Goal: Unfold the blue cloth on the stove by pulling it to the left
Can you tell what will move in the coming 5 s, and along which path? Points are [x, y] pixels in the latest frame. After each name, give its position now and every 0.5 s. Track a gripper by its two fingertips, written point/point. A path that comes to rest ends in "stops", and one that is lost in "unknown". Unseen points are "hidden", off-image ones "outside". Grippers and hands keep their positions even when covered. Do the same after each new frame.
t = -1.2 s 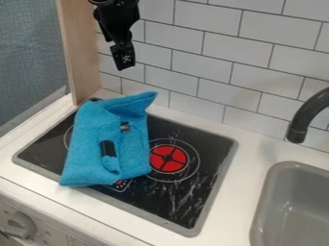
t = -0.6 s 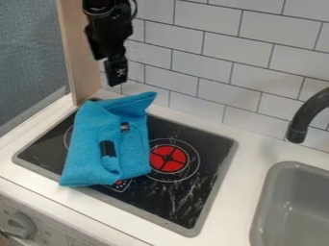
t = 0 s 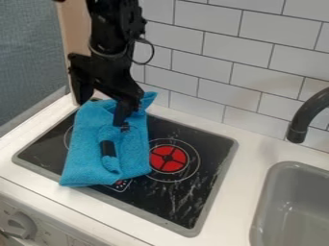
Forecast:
blue cloth: [108, 141] [108, 141] [108, 141] [108, 141] [108, 140] [109, 140] [113, 140] [115, 135] [104, 133] [89, 135] [80, 137]
black robot gripper: [81, 104]/[118, 125] [90, 123]/[128, 141] [91, 136]/[129, 149] [86, 142]/[123, 154] [85, 147]/[113, 156] [87, 151]/[104, 157] [93, 146]/[104, 150] [90, 129]/[101, 133] [67, 112]/[80, 118] [42, 112]/[59, 120] [27, 112]/[47, 122]

